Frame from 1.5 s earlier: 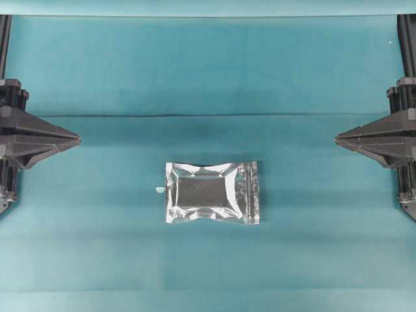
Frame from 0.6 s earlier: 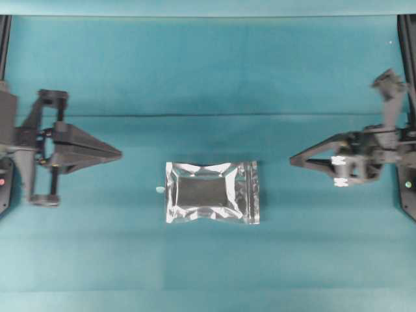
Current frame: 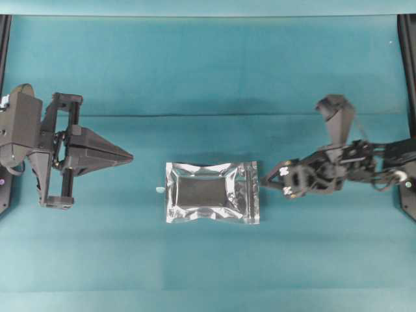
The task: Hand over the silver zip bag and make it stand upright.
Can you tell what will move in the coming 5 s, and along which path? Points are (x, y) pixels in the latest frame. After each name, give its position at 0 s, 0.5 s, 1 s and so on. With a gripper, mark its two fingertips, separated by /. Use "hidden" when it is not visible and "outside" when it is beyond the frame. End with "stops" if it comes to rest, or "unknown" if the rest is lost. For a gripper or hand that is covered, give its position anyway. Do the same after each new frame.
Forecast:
silver zip bag: (212, 193) (212, 193) (212, 193) (210, 193) (208, 192) (211, 190) (218, 187) (225, 187) (226, 167) (214, 168) (211, 175)
robot's left gripper: (135, 157)/(135, 157) (136, 159)/(136, 159) (136, 155)/(136, 155) (136, 154)/(136, 154) (136, 153)/(136, 153) (135, 154)/(135, 154) (125, 156)/(125, 156) (118, 156)/(118, 156) stops
robot's right gripper: (259, 180)/(282, 175) (235, 189)/(260, 183) (230, 188)/(255, 182) (239, 186)/(250, 183) (242, 183)/(243, 183) (235, 176)/(236, 175) (225, 168)/(225, 167) (221, 172)/(222, 171) (221, 150)/(221, 148) (208, 153)/(208, 151) (205, 161)/(205, 160)

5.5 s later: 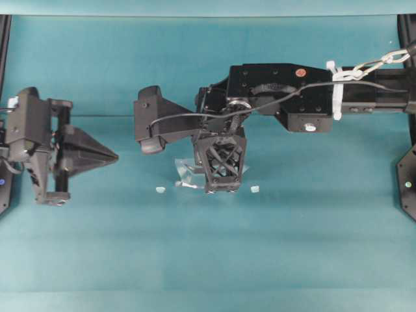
silver zip bag: (211, 174) (210, 173) (210, 173) (211, 173) (211, 173) (212, 172) (214, 170) (216, 167) stops
robot's left gripper: (122, 151)/(122, 165) (141, 142)/(143, 184) (179, 150)/(181, 192) (196, 155)/(200, 195) (211, 152)/(216, 190) (211, 164)/(214, 181) (212, 166)/(214, 179) (212, 167)/(214, 178) (211, 167)/(213, 178) (210, 169)/(211, 181) (210, 172)/(211, 184)
robot's right gripper: (204, 162)/(204, 160) (204, 161)/(204, 160) (205, 162)/(205, 160) (206, 163)/(206, 161) (207, 164)/(207, 162) (206, 164)/(206, 162) (206, 164)/(206, 162) (208, 186)/(203, 146) (218, 184)/(214, 139) (254, 170)/(257, 124) (290, 166)/(296, 121)

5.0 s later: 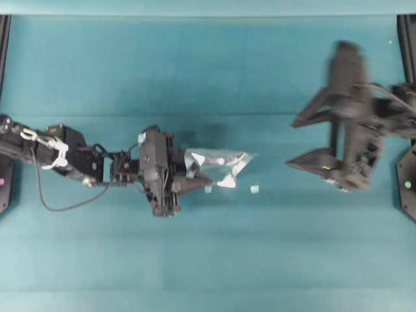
robot's left gripper: (210, 172)/(211, 184) (210, 174)/(212, 186) (211, 175)/(211, 186) (211, 175)/(212, 187) (211, 177)/(212, 188) (208, 181)/(209, 192) (208, 176)/(209, 187) (208, 174)/(209, 185) stops
robot's right gripper: (291, 166)/(297, 121) (303, 169)/(308, 124) (305, 171)/(310, 127) (309, 174)/(312, 129) stops

